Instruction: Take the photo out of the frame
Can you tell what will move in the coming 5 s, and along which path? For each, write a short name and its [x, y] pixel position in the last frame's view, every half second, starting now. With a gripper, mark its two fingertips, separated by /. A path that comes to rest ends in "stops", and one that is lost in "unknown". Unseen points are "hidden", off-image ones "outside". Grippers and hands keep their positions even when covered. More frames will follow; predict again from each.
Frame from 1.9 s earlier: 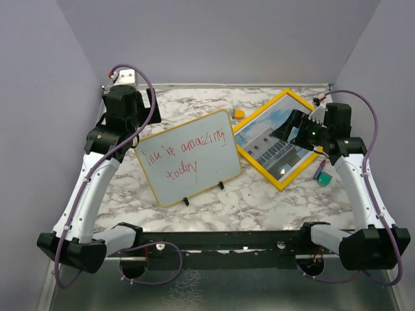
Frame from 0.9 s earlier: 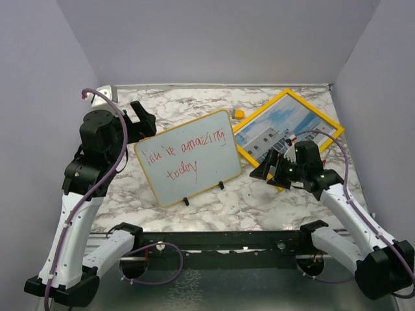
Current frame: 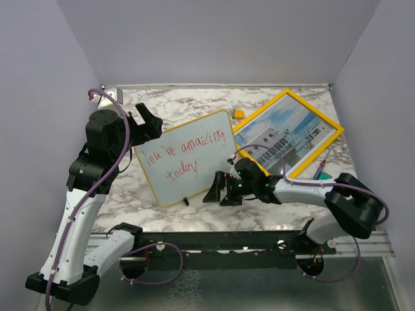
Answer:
whiteboard with red writing: [189, 157] [189, 157] [177, 148] [164, 140] [154, 133] [154, 133] [154, 133] [154, 133] [152, 132] [150, 128] [135, 112]
robot's left gripper: [136, 126]/[160, 119] [135, 126]/[159, 119] [135, 126]/[159, 120] [136, 126]/[160, 120] [142, 126]/[166, 121] [173, 151]/[193, 147] [185, 166]/[206, 165] [180, 158]/[200, 160] [177, 159]/[197, 164] [170, 161]/[190, 165] [162, 141]/[181, 146]
robot's right gripper: [205, 200]/[219, 203] [194, 189]/[208, 189] [183, 179]/[197, 177] [163, 162]/[178, 161] [175, 169]/[189, 167] [231, 160]/[248, 168] [252, 159]/[271, 169] [254, 165]/[273, 175] [253, 167]/[273, 177] stops

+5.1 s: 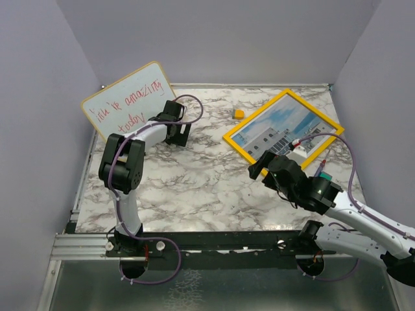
whiteboard with red writing: [131, 107] [129, 105] [126, 101] [125, 98] stops
yellow picture frame with photo: [283, 137] [283, 137] [283, 137] [283, 137] [283, 137] [283, 137] [283, 137] [283, 137] [282, 139] [276, 144] [267, 149]
robot's left gripper: [161, 138]/[180, 143] [153, 139]/[172, 144] [142, 135]/[162, 140] [142, 127]/[161, 133] [147, 131]/[166, 134] [167, 139]/[186, 140] [219, 125]/[237, 132] [224, 126]/[240, 134] [227, 134]/[235, 138] [223, 146]/[225, 148] [210, 166]/[212, 166]
robot's right gripper: [250, 168]/[270, 177] [247, 168]/[268, 177] [245, 167]/[266, 175] [244, 167]/[266, 175] [247, 164]/[269, 172] [270, 159]/[289, 171] [274, 166]/[291, 180] [274, 174]/[290, 189] [275, 176]/[291, 189] [281, 175]/[298, 189] [284, 174]/[303, 188]

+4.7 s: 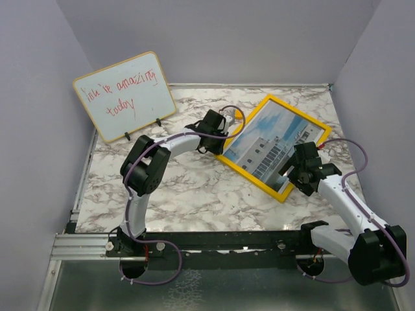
yellow picture frame with photo: [274, 145] [263, 151] [251, 157] [242, 164] [238, 169] [237, 169] [234, 169] [231, 169] [227, 176] [224, 181] [224, 181]
small yellow block: [238, 114] [230, 113] [221, 112] [213, 111] stops
robot's left gripper: [218, 153]/[221, 154] [208, 169]/[210, 169] [200, 182]/[202, 182] [195, 198]/[198, 198] [182, 206]/[200, 203] [178, 167]/[199, 166] [183, 163]/[200, 162] [191, 165]/[196, 165] [187, 174]/[190, 174] [173, 186]/[187, 182] [161, 171]/[183, 167]
robot's right gripper: [283, 174]/[300, 188] [284, 176]/[302, 190] [277, 175]/[295, 187] [267, 176]/[286, 187] [263, 175]/[281, 183] [260, 177]/[278, 184] [256, 179]/[274, 185] [255, 178]/[273, 184] [251, 175]/[269, 180] [249, 165]/[270, 171] [249, 162]/[268, 170]

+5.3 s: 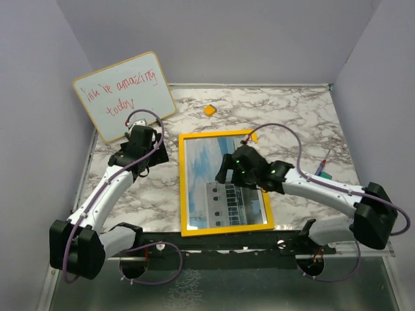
robot's left gripper: [141, 162]/[163, 156] [126, 164]/[147, 155] [117, 164]/[138, 152] [113, 165]/[135, 153] [114, 165]/[135, 153] [114, 166]/[136, 154] [118, 165]/[140, 154] [127, 164]/[149, 155] [149, 170]/[167, 160] [171, 167]/[183, 156] [179, 160]/[188, 151]
robot's right gripper: [217, 178]/[237, 182] [187, 196]/[206, 196] [179, 201]/[195, 199] [177, 204]/[191, 202] [181, 203]/[187, 202] [182, 203]/[186, 202] [184, 203]/[188, 203] [185, 203]/[188, 202] [190, 197]/[194, 196] [191, 200]/[194, 199] [186, 200]/[190, 200]

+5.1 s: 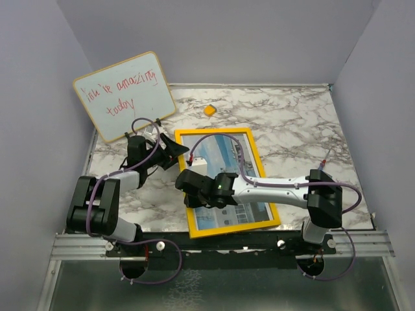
yellow picture frame with photo: [224, 181] [222, 181] [222, 183] [221, 180] [218, 178] [216, 178] [215, 179] [215, 178] [215, 178] [214, 176] [217, 174]
robot's left gripper: [181, 157]/[188, 148] [187, 153]/[190, 148] [187, 155]/[190, 150] [187, 156]/[188, 153] [183, 150]/[185, 148] [179, 153]/[182, 151] [178, 154]/[181, 152] [178, 154]/[181, 152] [178, 153]/[181, 150] [175, 157]/[184, 152] [177, 175]/[187, 167]
robot's right gripper: [187, 202]/[190, 201] [185, 201]/[188, 200] [186, 201]/[189, 201] [185, 202]/[190, 201] [197, 200]/[213, 188] [210, 235]/[220, 210] [213, 236]/[221, 213] [211, 241]/[215, 225] [206, 226]/[209, 217] [203, 224]/[204, 220] [202, 220]/[204, 216]

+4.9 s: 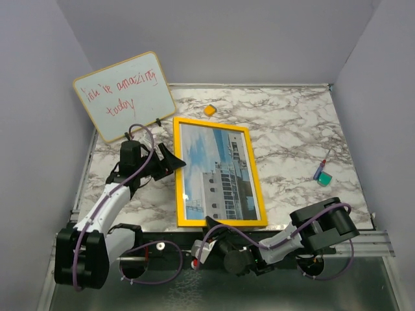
yellow picture frame with photo: [217, 174] [217, 174] [219, 172] [220, 171] [219, 171] [214, 169] [207, 167] [193, 161] [183, 158] [188, 156] [193, 154]
robot's left gripper: [174, 170]/[185, 163] [187, 173]/[196, 167] [188, 167]/[194, 163] [189, 166]/[191, 164] [188, 166]/[191, 164] [184, 164]/[187, 162] [179, 157]/[182, 156] [176, 145]/[179, 144] [169, 135]/[173, 134] [176, 130]/[181, 130] [195, 135]/[200, 135]
robot's right gripper: [202, 220]/[204, 216] [202, 220]/[204, 216] [205, 219]/[207, 215] [206, 219]/[209, 214] [200, 225]/[212, 210] [198, 233]/[212, 212] [219, 180]/[238, 173] [224, 178]/[240, 178] [213, 178]/[225, 181] [208, 171]/[218, 174] [214, 166]/[224, 168]

